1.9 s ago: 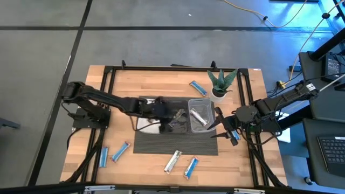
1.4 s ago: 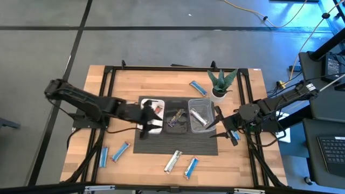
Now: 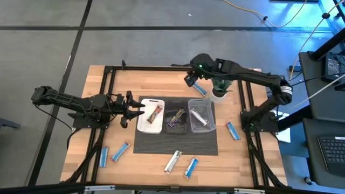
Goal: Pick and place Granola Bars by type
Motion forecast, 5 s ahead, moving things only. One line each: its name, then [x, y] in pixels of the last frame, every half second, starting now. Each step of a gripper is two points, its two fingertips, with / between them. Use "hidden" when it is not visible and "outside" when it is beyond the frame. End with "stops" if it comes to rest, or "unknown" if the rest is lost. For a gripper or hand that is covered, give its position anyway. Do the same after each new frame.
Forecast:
robot's right gripper: [188, 72]/[193, 68] [185, 75]/[189, 70] [187, 79]/[192, 71] [190, 83]/[194, 76] [192, 86]/[196, 79] [196, 86]/[200, 80] [196, 88]/[199, 82] [197, 91]/[201, 85] [197, 90]/[200, 86] [198, 89]/[199, 86] [194, 85]/[195, 83]

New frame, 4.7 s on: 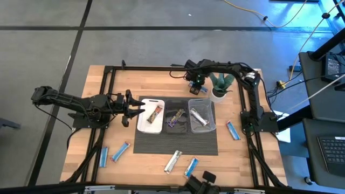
blue and purple granola bar: [198, 88] [191, 81] [184, 85] hidden hidden hidden hidden [180, 125] stops
robot's right gripper: [197, 88]/[199, 86] [189, 83]/[190, 81] [180, 89]/[180, 86] [177, 113]/[176, 110] [179, 122]/[177, 119] [177, 120]/[175, 118] [176, 121]/[174, 118] [183, 123]/[181, 118] [205, 117]/[207, 111] [225, 122]/[229, 118] [230, 124]/[234, 121]

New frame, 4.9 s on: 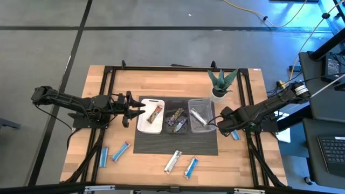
blue and red granola bar: [233, 130] [233, 130] [233, 130] [233, 130] [233, 130] [233, 131] [232, 132] [233, 133] [235, 134] [234, 131] [214, 128]
robot's right gripper: [229, 124]/[233, 121] [230, 125]/[235, 121] [228, 125]/[235, 120] [230, 128]/[236, 122] [228, 130]/[234, 124] [226, 131]/[231, 125] [226, 136]/[230, 129] [228, 133]/[230, 129] [230, 132]/[232, 129] [229, 131]/[231, 128] [208, 121]/[210, 117]

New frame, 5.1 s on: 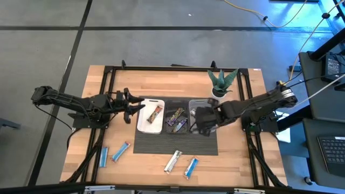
blue and red granola bar: [209, 127] [175, 123] [157, 119] [154, 117] [154, 117] [154, 116] [153, 115] [154, 115] [155, 114] [157, 112] [158, 109]
robot's left gripper: [145, 100]/[145, 105] [152, 109]/[151, 115] [160, 114]/[159, 121] [162, 114]/[161, 120] [162, 112]/[161, 122] [162, 111]/[161, 122] [162, 111]/[161, 121] [162, 114]/[161, 118] [162, 114]/[161, 118] [162, 110]/[162, 114] [163, 108]/[164, 112]
robot's right gripper: [200, 118]/[201, 114] [163, 123]/[163, 118] [155, 121]/[154, 116] [155, 120]/[154, 115] [156, 121]/[155, 116] [156, 121]/[155, 116] [154, 117]/[154, 112] [154, 117]/[154, 112] [157, 118]/[156, 111] [184, 123]/[185, 113] [196, 127]/[198, 117]

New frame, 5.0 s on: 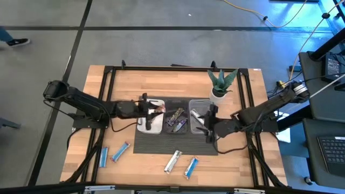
blue and red granola bar: [121, 152] [121, 152] [121, 152] [121, 152] [121, 152] [121, 152] [121, 152] [121, 152] [123, 151] [127, 147] [131, 144]
robot's left gripper: [163, 108]/[164, 112] [153, 109]/[155, 111] [153, 113]/[155, 116] [152, 113]/[155, 117] [151, 114]/[153, 120] [131, 136]/[135, 141] [121, 144]/[126, 148] [124, 150]/[129, 154] [126, 150]/[129, 155] [128, 150]/[130, 153] [133, 148]/[134, 150]

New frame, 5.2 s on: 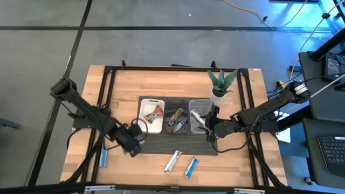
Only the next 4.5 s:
blue and red granola bar: [133, 142] [142, 131] [151, 120] [154, 118] stops
robot's left gripper: [138, 142]/[139, 144] [153, 117]/[154, 119] [156, 114]/[157, 116] [155, 115]/[157, 117] [155, 116]/[157, 121] [140, 122]/[144, 126] [118, 138]/[124, 140] [109, 147]/[115, 149] [99, 151]/[105, 153] [101, 152]/[107, 154]
robot's right gripper: [198, 127]/[200, 117] [198, 127]/[200, 117] [199, 126]/[200, 117] [199, 126]/[200, 117] [199, 126]/[201, 117] [200, 126]/[201, 117] [199, 127]/[200, 118] [196, 128]/[198, 118] [193, 128]/[195, 118] [191, 128]/[192, 118]

